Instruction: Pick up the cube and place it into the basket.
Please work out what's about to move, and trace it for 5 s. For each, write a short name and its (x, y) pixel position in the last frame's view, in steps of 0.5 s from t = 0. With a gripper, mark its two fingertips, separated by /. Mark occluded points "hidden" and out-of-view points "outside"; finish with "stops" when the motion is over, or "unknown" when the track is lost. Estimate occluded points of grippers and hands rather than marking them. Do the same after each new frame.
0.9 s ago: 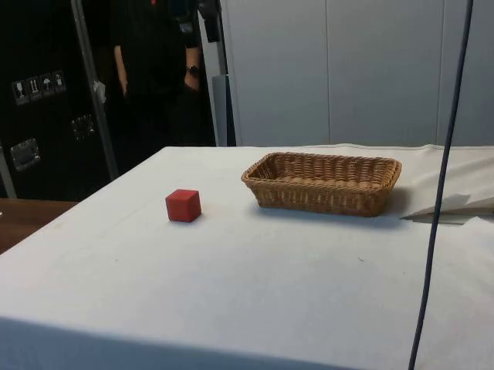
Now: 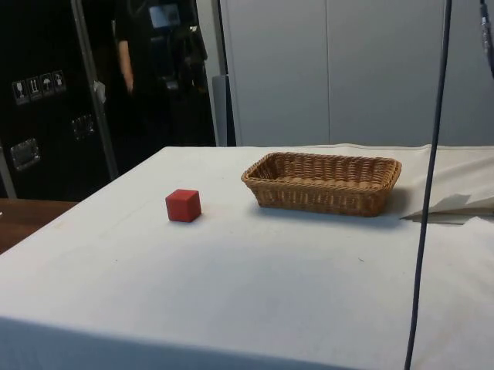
red cube: (183, 206) (183, 206) (183, 206) (183, 206) (183, 206) (183, 206) (183, 206) (183, 206) (186, 194) (189, 180) (195, 166)
black robot gripper: (175, 99)/(200, 87) (170, 131)/(193, 116) (172, 150)/(193, 132) (172, 166)/(192, 145) (173, 181)/(193, 160) (174, 192)/(193, 171) (175, 202)/(191, 182) (176, 212)/(189, 193) (180, 202)/(192, 184) (183, 187)/(195, 170) (190, 173)/(201, 156)

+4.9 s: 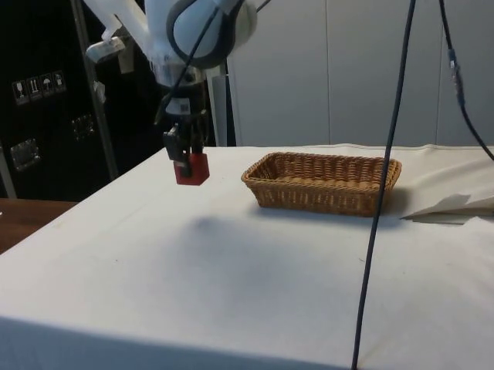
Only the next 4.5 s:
red cube: (191, 169) (211, 153) (238, 146) (265, 142) (291, 144) (310, 158) (319, 171) (321, 175) stops
black robot gripper: (186, 176)/(198, 159) (205, 160)/(216, 144) (233, 153)/(243, 138) (262, 149)/(269, 134) (289, 152)/(295, 135) (307, 166)/(312, 149) (315, 178)/(321, 160) (315, 178)/(323, 158) (310, 171)/(319, 150) (302, 148)/(313, 130)

